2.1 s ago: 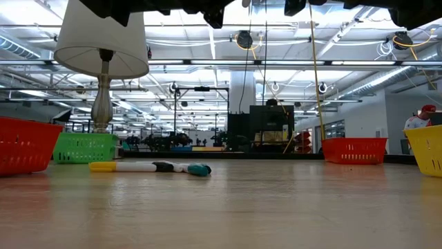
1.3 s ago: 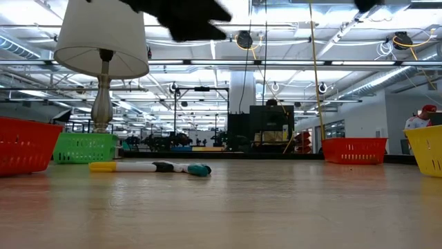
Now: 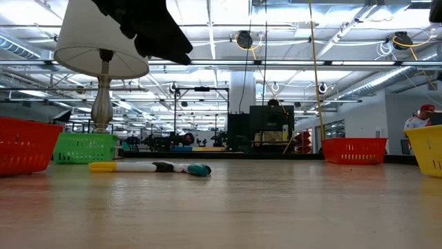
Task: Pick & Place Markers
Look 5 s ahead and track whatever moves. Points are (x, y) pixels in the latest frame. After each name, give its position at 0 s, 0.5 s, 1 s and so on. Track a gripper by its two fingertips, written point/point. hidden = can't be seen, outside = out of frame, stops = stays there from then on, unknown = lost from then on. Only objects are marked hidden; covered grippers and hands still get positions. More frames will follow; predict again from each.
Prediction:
yellow-capped marker: (123, 167) (123, 167) (123, 167) (153, 116) (203, 33) (237, 4) (252, 4) (255, 3) (258, 4) (290, 4) (394, 3)
robot's left gripper: (190, 61)/(191, 50) (150, 119)/(146, 119) (128, 175)/(115, 182) (110, 186)/(108, 187) (198, 58)/(197, 57) outside outside outside outside (246, 1)/outside (191, 54)/(190, 46)
robot's right gripper: outside outside/(385, 13) outside outside outside/(324, 10) (285, 1)/(279, 11) outside outside outside outside outside

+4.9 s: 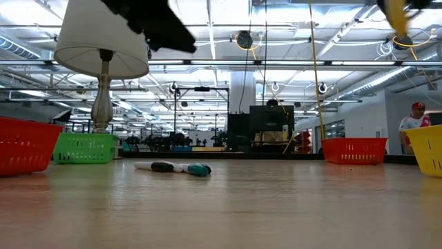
black-capped marker: (154, 166) (154, 166) (154, 166) (156, 166) (164, 166) (163, 165) (153, 165) (142, 164) (139, 164) (140, 163) (146, 164)
red-capped marker: (174, 166) (174, 166) (174, 166) (177, 166) (192, 165) (200, 165) stops
robot's left gripper: (197, 48)/(195, 40) (183, 59)/(181, 51) (182, 59)/(180, 51) (174, 97)/(171, 96) (161, 167)/(153, 173) (164, 153)/(156, 158) (165, 146)/(166, 147) (133, 159)/(143, 159) (133, 160)/(144, 159) (129, 179)/(136, 182) (139, 173)/(140, 173)

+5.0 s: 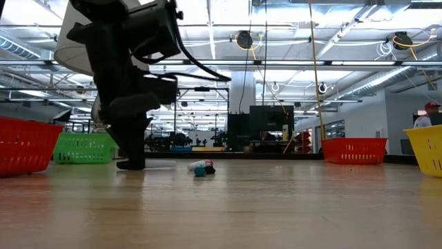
black-capped marker: (146, 164) (249, 27) (264, 10) (266, 12) (274, 12) (307, 2) hidden hidden hidden hidden hidden
robot's left gripper: (139, 173)/(140, 173) (244, 38)/(244, 36) (263, 16)/(262, 15) (265, 22)/(264, 20) (265, 21)/(264, 19) (259, 31)/(255, 19) (244, 47)/(241, 33) outside (209, 15)/(207, 3) (204, 40)/(204, 26) (198, 139)/(207, 135)
robot's right gripper: outside outside (281, 0)/(275, 17) outside/(260, 13) (262, 3)/(261, 5) outside outside outside outside outside outside

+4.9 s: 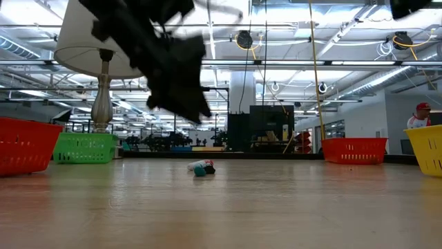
red-capped marker: (200, 165) (198, 165) (193, 164) (210, 131) (243, 50) (245, 1) (244, 1) (244, 1) (278, 2) (313, 3) (334, 3)
robot's left gripper: (203, 118)/(211, 111) (190, 166)/(201, 163) (162, 175)/(170, 177) (177, 168)/(178, 169) (251, 27)/(250, 26) outside outside outside (252, 10)/outside (236, 20)/outside (189, 35)/(192, 18)
robot's right gripper: outside outside outside outside outside/(335, 2) outside outside outside outside outside outside

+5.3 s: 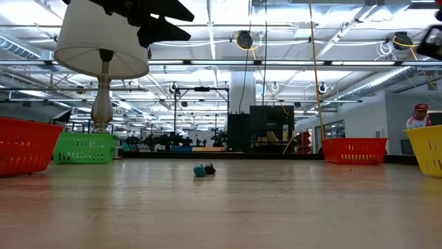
green-capped marker: (199, 170) (199, 170) (199, 170) (199, 170) (199, 170) (199, 170) (197, 170) (183, 168) (167, 167) (167, 168) (193, 131)
robot's left gripper: (191, 35)/(193, 18) (188, 41)/(190, 23) (188, 42)/(191, 23) (194, 84)/(198, 68) (190, 152)/(190, 139) (196, 153)/(205, 144) (174, 153)/(196, 148) (163, 177)/(181, 184) (136, 184)/(149, 194) (132, 184)/(142, 194) (142, 188)/(143, 189)

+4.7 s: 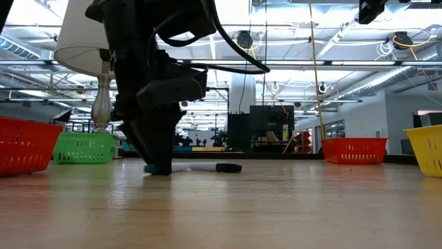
green-capped marker: (166, 168) (211, 106) (255, 44) hidden hidden hidden hidden hidden hidden hidden hidden
robot's left gripper: (134, 186)/(140, 192) (147, 176)/(148, 177) (251, 26)/(251, 25) outside outside outside outside outside outside (228, 92)/(229, 90) (213, 122)/(208, 126)

